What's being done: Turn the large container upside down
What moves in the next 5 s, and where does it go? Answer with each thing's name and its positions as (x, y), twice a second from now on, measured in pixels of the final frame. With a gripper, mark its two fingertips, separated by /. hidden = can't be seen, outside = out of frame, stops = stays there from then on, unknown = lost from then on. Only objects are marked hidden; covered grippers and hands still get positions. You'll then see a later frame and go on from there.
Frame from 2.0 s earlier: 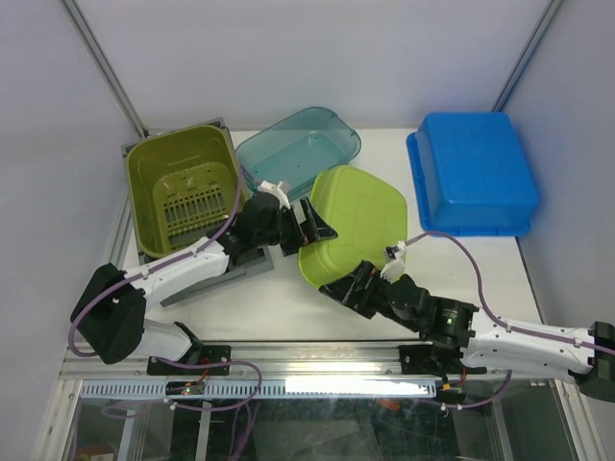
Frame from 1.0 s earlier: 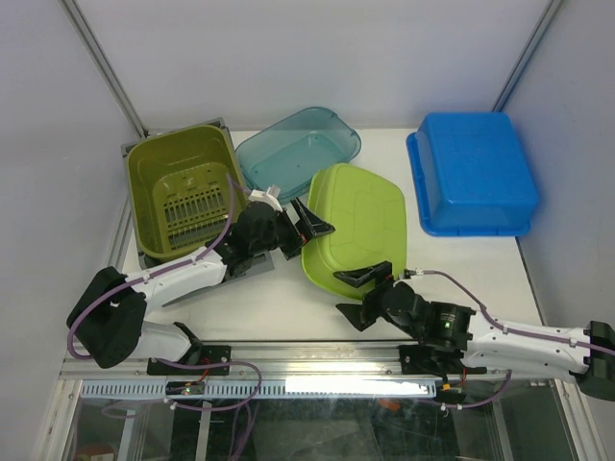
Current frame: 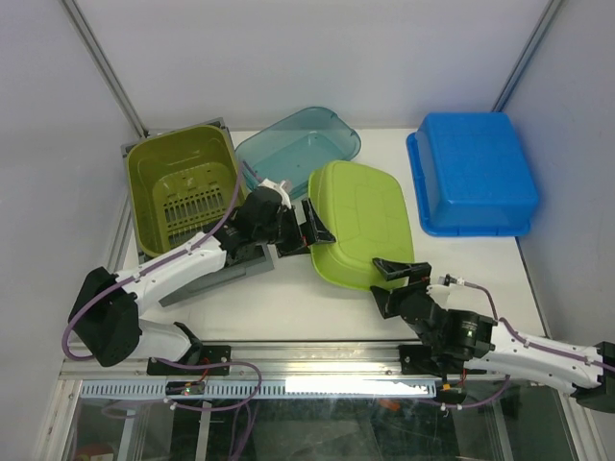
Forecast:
lime green tub: (360, 226) (370, 239) (370, 239) (370, 239) (370, 239) (370, 239) (370, 239) (370, 234) (369, 222) (369, 218) (366, 203)
translucent teal tub: (299, 156) (299, 156) (299, 156) (299, 156) (299, 156) (299, 156) (297, 156) (292, 156) (286, 158) (281, 161) (286, 177)
olive slotted basket: (187, 196) (187, 196) (187, 196) (184, 197) (157, 202) (149, 204) stops
large gray bin: (195, 213) (195, 213) (195, 213) (191, 213) (163, 216) (155, 217) stops
robot's left gripper: (309, 249)/(334, 239) (290, 241)/(321, 241) (306, 182)/(338, 189) (275, 189)/(306, 194) (230, 197)/(261, 194) (285, 170)/(313, 181) (292, 184)/(309, 191) (299, 185)/(308, 189) (301, 191)/(307, 193) (303, 189)/(308, 190) (297, 159)/(301, 159)
robot's right gripper: (376, 260)/(374, 285) (392, 261)/(393, 286) (392, 243)/(401, 263) (348, 274)/(379, 273) (346, 281)/(376, 280) (333, 272)/(363, 275) (342, 280)/(370, 284) (339, 279)/(367, 284) (345, 251)/(374, 257) (354, 262)/(381, 268) (362, 243)/(391, 252)

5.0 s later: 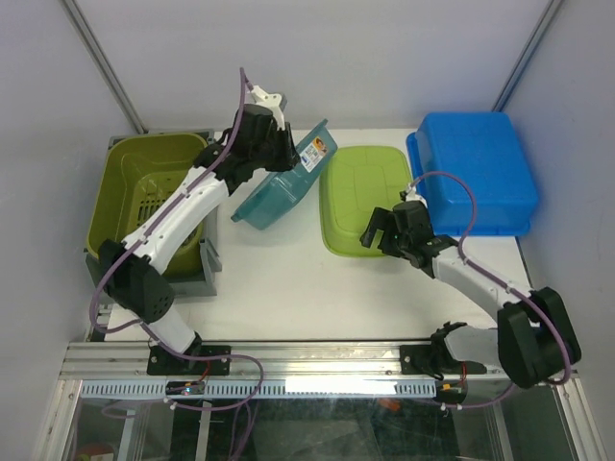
lime green tub: (366, 202) (363, 179) stops
translucent teal tub: (286, 179) (283, 191) (283, 166) (286, 164) (278, 176) (270, 187) stops
olive slotted basket: (149, 204) (149, 204) (149, 204) (149, 204) (149, 204) (149, 204) (149, 204) (149, 204) (149, 204) (151, 191) (186, 164)
large gray bin: (155, 217) (155, 217) (155, 217) (155, 217) (155, 217) (155, 217) (155, 217) (155, 217) (155, 217) (164, 216) (173, 215)
robot's left gripper: (295, 159)/(299, 159) (281, 169)/(285, 169) (256, 152)/(257, 149) (252, 162)/(255, 142) (235, 172)/(248, 146) (228, 155)/(256, 138) (195, 181)/(230, 174) (184, 193)/(210, 187) (196, 193)/(206, 191) (202, 179)/(202, 179) (211, 134)/(212, 134)
robot's right gripper: (362, 238)/(390, 246) (354, 211)/(381, 220) (368, 212)/(393, 221) (372, 221)/(397, 230) (370, 223)/(394, 233) stops

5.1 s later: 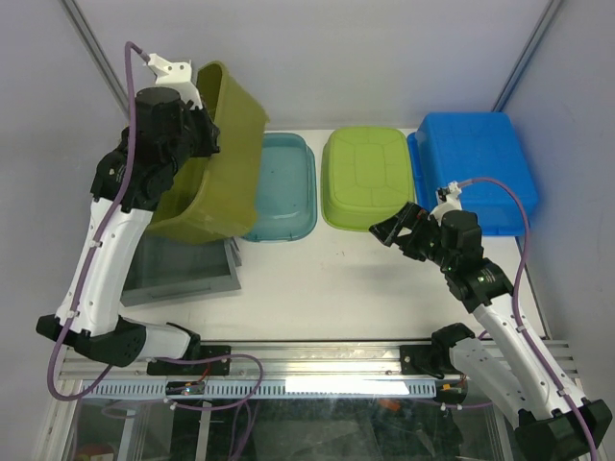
translucent teal tub: (274, 187) (275, 187) (275, 187) (275, 187) (275, 187) (275, 187) (275, 187) (276, 175) (277, 167) stops
olive slotted basket: (197, 158) (241, 182) (306, 236) (362, 301) (357, 303) (357, 303) (351, 304) (344, 269) (347, 250) stops
robot's left gripper: (214, 129)/(215, 129) (256, 138)/(257, 138) (319, 181)/(320, 182) (348, 211)/(348, 211) (313, 222)/(336, 234) (313, 284)/(335, 316) (305, 283)/(326, 317) (302, 278)/(325, 311) (268, 236)/(304, 250) (203, 216)/(240, 208) (179, 212)/(216, 198)
robot's right gripper: (372, 227)/(395, 237) (385, 215)/(410, 224) (424, 192)/(459, 197) (406, 210)/(441, 203) (404, 226)/(438, 221) (396, 226)/(431, 229) (398, 245)/(424, 247) (416, 248)/(418, 248) (409, 214)/(441, 223) (282, 232)/(317, 232) (260, 222)/(281, 226)

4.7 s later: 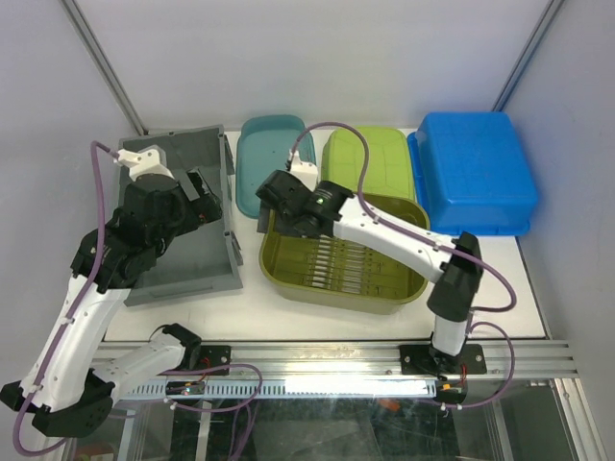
olive slotted basket: (345, 251) (354, 250) (336, 241) (317, 228) (324, 232) (329, 245) (329, 259) (339, 279) (339, 279) (349, 279) (366, 279)
robot's left gripper: (181, 213)/(218, 200) (178, 212)/(216, 198) (172, 196)/(211, 180) (149, 165)/(189, 146) (182, 163)/(222, 149) (201, 164)/(239, 153) (209, 168)/(246, 159) (225, 194)/(260, 188) (255, 248)/(288, 248) (264, 264)/(296, 263) (293, 273)/(323, 275)
robot's right gripper: (267, 225)/(301, 228) (269, 229)/(273, 230) (274, 218)/(275, 218) (281, 178)/(282, 179) (363, 188)/(362, 189) (389, 222)/(388, 224) (412, 244)/(425, 263) (429, 237)/(455, 261) (421, 222)/(449, 240) (420, 233)/(450, 252) (414, 253)/(444, 272)

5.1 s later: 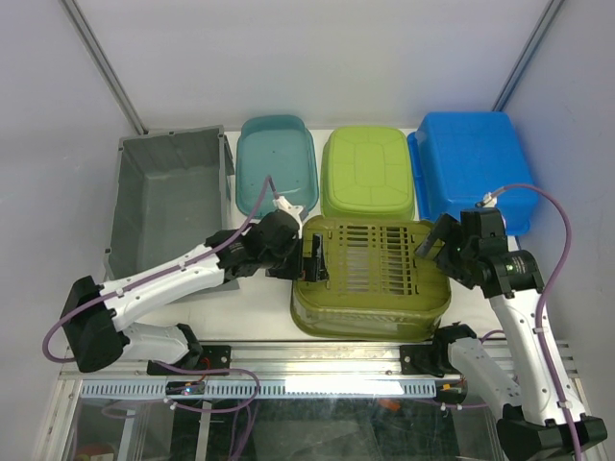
olive slotted basket: (371, 279) (422, 276) (437, 276) (450, 277) stops
large gray bin: (173, 215) (173, 215) (173, 215) (173, 215) (170, 214) (196, 204) (222, 204) (229, 221) (208, 234) (196, 240) (194, 242)
robot's left gripper: (298, 274)/(329, 277) (353, 274)/(384, 282) (372, 262)/(401, 276) (201, 187)/(236, 175) (216, 210)/(228, 207) (208, 184)/(211, 182) (215, 175)/(217, 173) (215, 196)/(215, 194) (170, 228)/(178, 202) (149, 253)/(166, 223) (149, 255)/(167, 227)
robot's right gripper: (416, 251)/(447, 271) (427, 249)/(458, 272) (478, 231)/(506, 263) (466, 227)/(492, 255) (462, 226)/(488, 253) (457, 226)/(483, 252) (437, 216)/(463, 238) (412, 215)/(437, 230) (323, 239)/(337, 241) (255, 242)/(272, 243) (227, 241)/(234, 242)

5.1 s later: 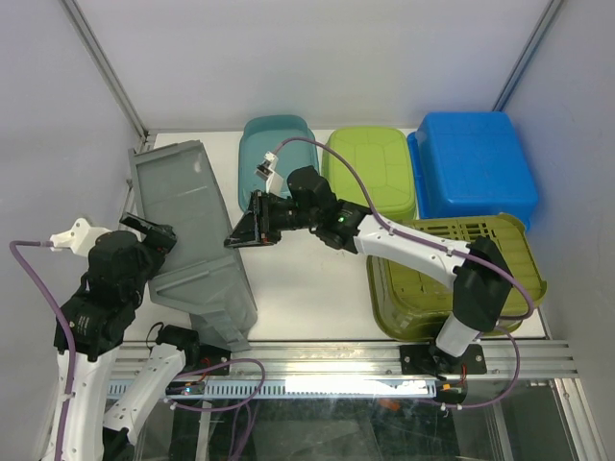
large gray bin: (194, 242) (188, 238) (179, 227) (178, 225) (178, 225) (181, 225) (190, 224) (197, 223) (206, 232) (228, 246) (227, 256)
robot's left gripper: (149, 255)/(169, 227) (144, 254)/(166, 227) (134, 247)/(155, 219) (129, 240)/(152, 213) (131, 248)/(152, 222) (133, 246)/(154, 220) (139, 243)/(160, 217) (139, 242)/(160, 216) (134, 250)/(158, 218) (138, 240)/(165, 210) (136, 208)/(173, 186)
robot's right gripper: (225, 243)/(230, 244) (219, 238)/(219, 238) (204, 220)/(204, 220) (200, 213)/(200, 213) (199, 220)/(199, 220) (200, 220)/(200, 220) (203, 218)/(203, 218) (203, 222)/(203, 222) (182, 256)/(182, 256) (163, 276)/(163, 276) (290, 252)/(305, 243)

